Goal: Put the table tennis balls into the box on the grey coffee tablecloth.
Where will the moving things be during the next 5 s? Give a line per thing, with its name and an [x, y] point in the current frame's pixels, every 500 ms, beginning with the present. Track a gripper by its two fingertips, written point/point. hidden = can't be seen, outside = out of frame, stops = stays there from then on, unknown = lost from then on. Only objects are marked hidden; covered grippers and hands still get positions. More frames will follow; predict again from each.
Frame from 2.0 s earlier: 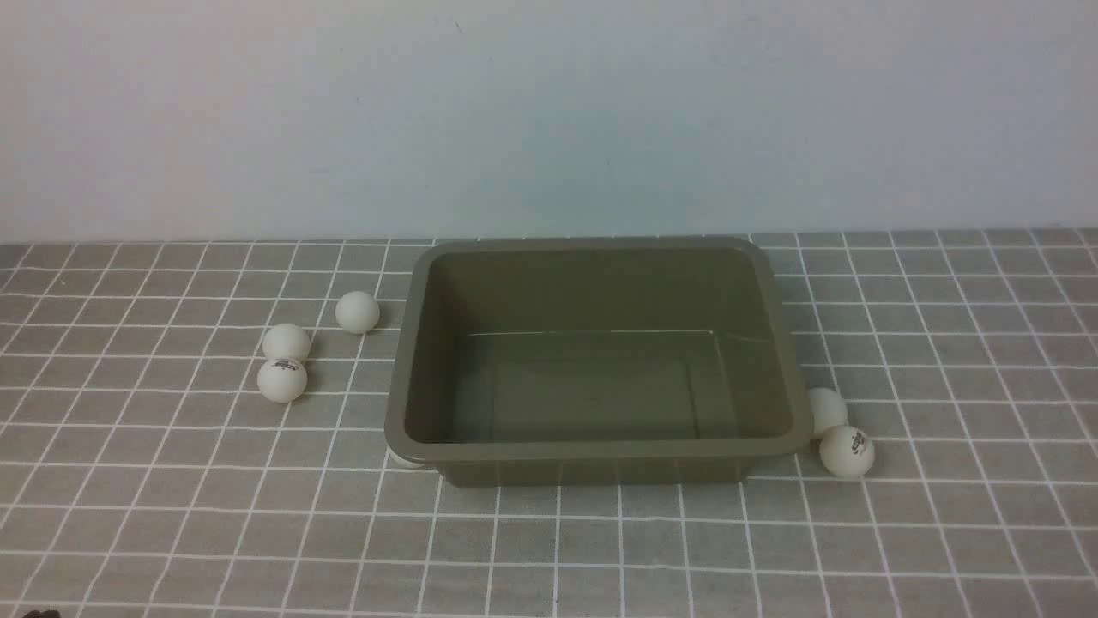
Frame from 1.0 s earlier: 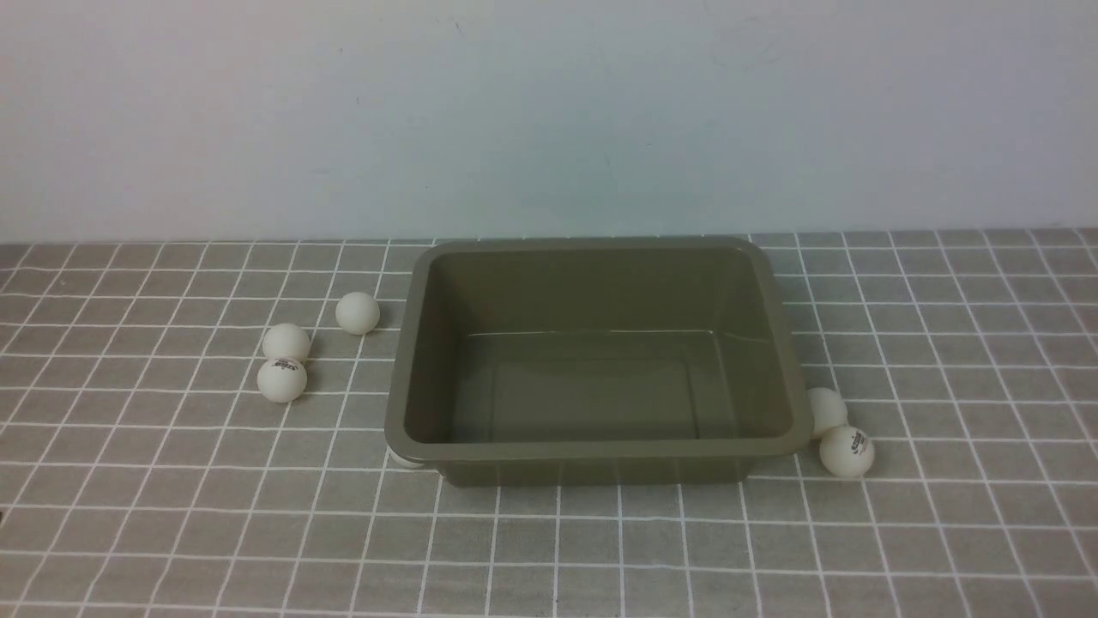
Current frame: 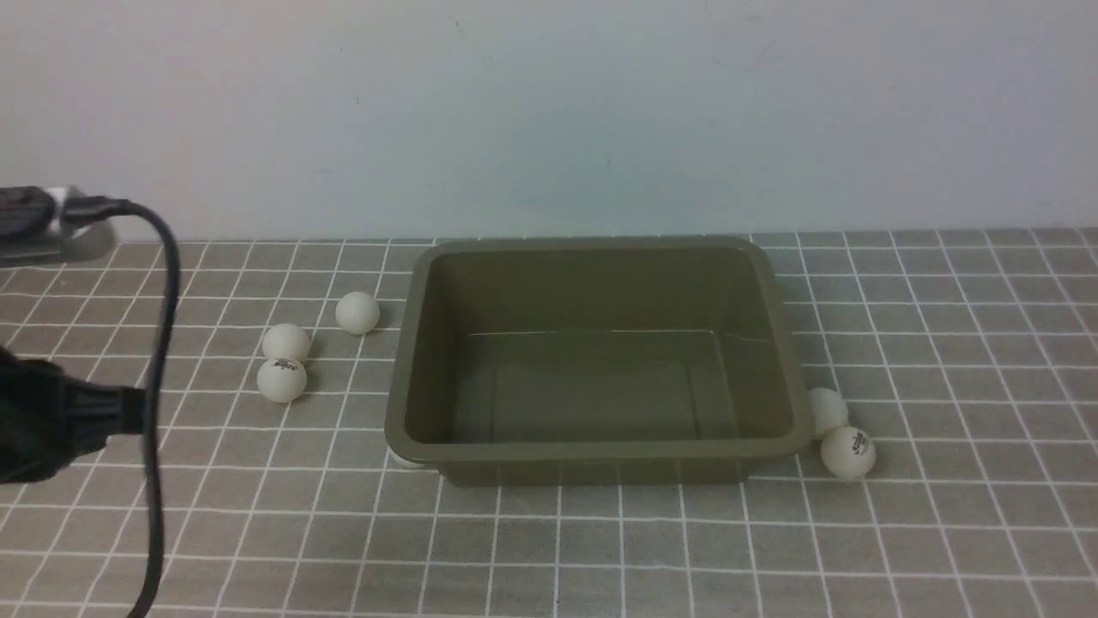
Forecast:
white table tennis ball: [281, 379] [281, 379] [277, 379] [294, 321] [474, 311] [537, 410] [587, 385] [570, 361] [573, 346] [597, 335] [571, 342]
white table tennis ball: [285, 345] [285, 345] hidden [304, 318] [307, 309] stops
white table tennis ball: [846, 452] [846, 452] [846, 452] [846, 452] [846, 452] [848, 455] hidden [740, 315] [650, 372] [576, 374] [580, 398]
white table tennis ball: [822, 412] [822, 412] [822, 412] [822, 412] [822, 412] [822, 412] [822, 412] [822, 412] [823, 412] [825, 412] [868, 276]
robot's left gripper: [80, 426]/[80, 426] [217, 387]/[221, 387] [251, 371]/[309, 372] [235, 374]/[281, 374] [465, 298]/[507, 307] [456, 269]/[519, 279] [133, 346]/[133, 346] [302, 441]/[329, 441] [307, 440]/[355, 442] stops
robot's right gripper: outside outside outside outside [920, 420]/[954, 417] [820, 456]/[891, 452] [858, 387]/[908, 387] [710, 300]/[769, 296] [899, 300]/[970, 295] [803, 390]/[858, 396] [833, 281]/[878, 287]

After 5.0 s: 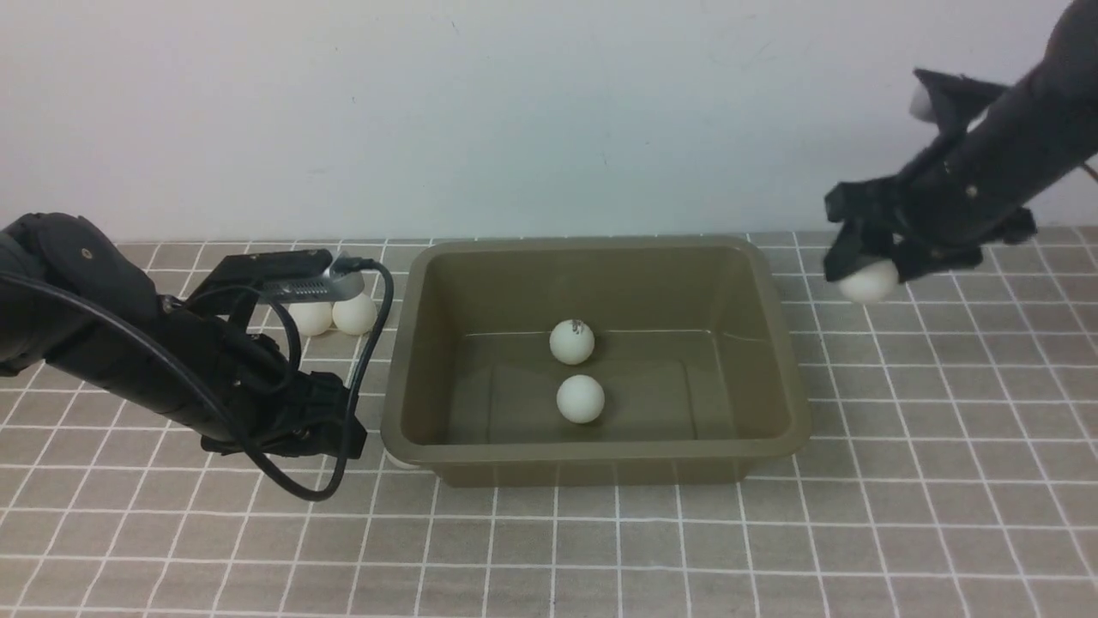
white table tennis ball: [571, 342] [549, 338] [583, 344] [616, 351] [624, 353] [616, 354] [576, 357] [542, 360] [539, 362] [552, 361] [566, 359]
white table tennis ball: [580, 398] [592, 424] [626, 425] [661, 426] [674, 425] [674, 427] [637, 441] [600, 433] [575, 438] stops
white table tennis ball: [868, 276] [702, 407] [688, 386] [674, 365] [691, 372] [707, 386] [688, 391] [662, 398] [645, 407] stops
white table tennis ball: [410, 445] [410, 445] hidden hidden hidden [543, 377] [506, 427] [491, 426] [489, 429] [493, 431] [498, 433]
olive green plastic box: [594, 362] [616, 364] [654, 368] [692, 372] [700, 373] [687, 374] [619, 379] stops
robot's left gripper: [309, 443]/[357, 444] [310, 443]/[358, 445] [350, 422]/[397, 426] [405, 425]/[449, 430] [417, 319]/[456, 328] [539, 377]/[578, 394] [465, 347]/[515, 366] [293, 209]/[293, 209] [269, 296]/[318, 296] [276, 317]/[313, 318] [384, 159]/[422, 162]
robot's right gripper: [833, 281]/[878, 287] [684, 347]/[752, 341] [826, 318]/[828, 317] [959, 59]/[960, 59] outside outside outside outside outside outside outside

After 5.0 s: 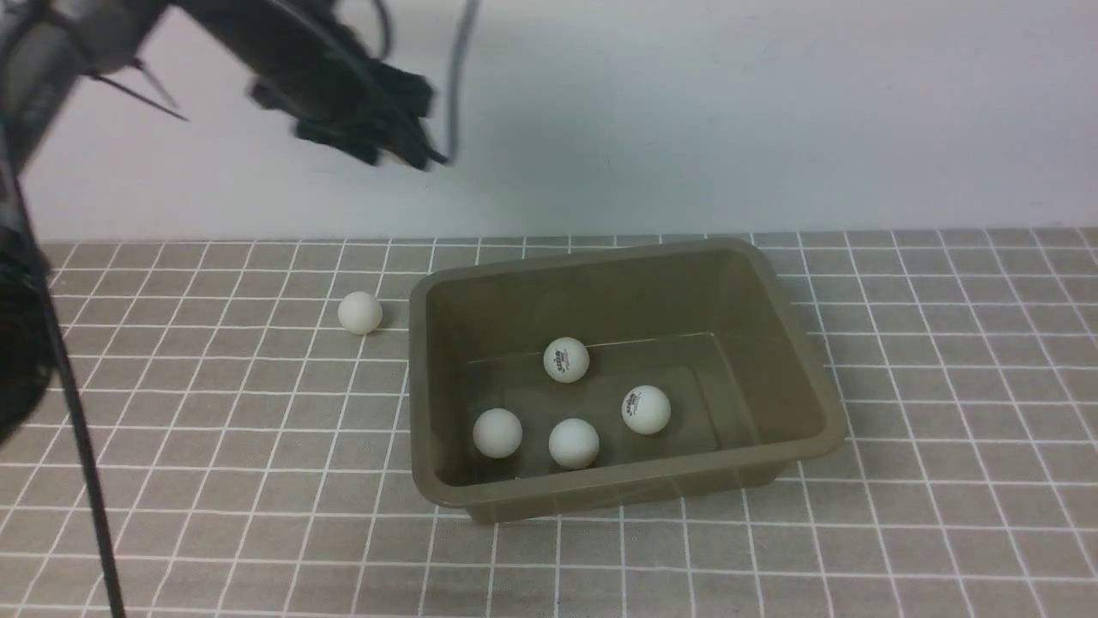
white table tennis ball: hidden hidden hidden [734, 433] [721, 455] [683, 460] [654, 458] stops
white table tennis ball: [357, 312] [356, 312] [355, 311] [345, 308] [344, 191] [516, 292] [547, 397] [570, 412] stops
white table tennis ball: [573, 443] [581, 444] [589, 444] [596, 443] stops
robot's left gripper: [384, 159]/[422, 162] [517, 295]/[560, 318] [340, 257]/[344, 257] [329, 309]/[379, 315] [326, 223]/[364, 227] [511, 293]/[549, 311] [508, 317]/[542, 334] [427, 217]/[427, 217] [132, 338]/[132, 338] outside outside

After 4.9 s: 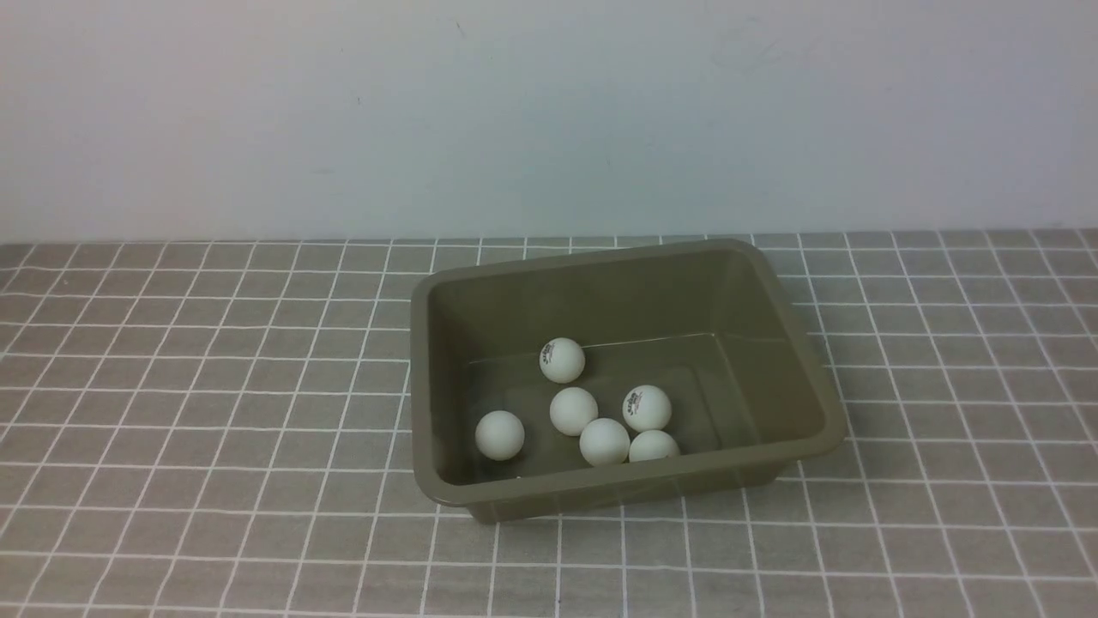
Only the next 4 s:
robot's left gripper: outside [31, 610]/[31, 610] outside stops

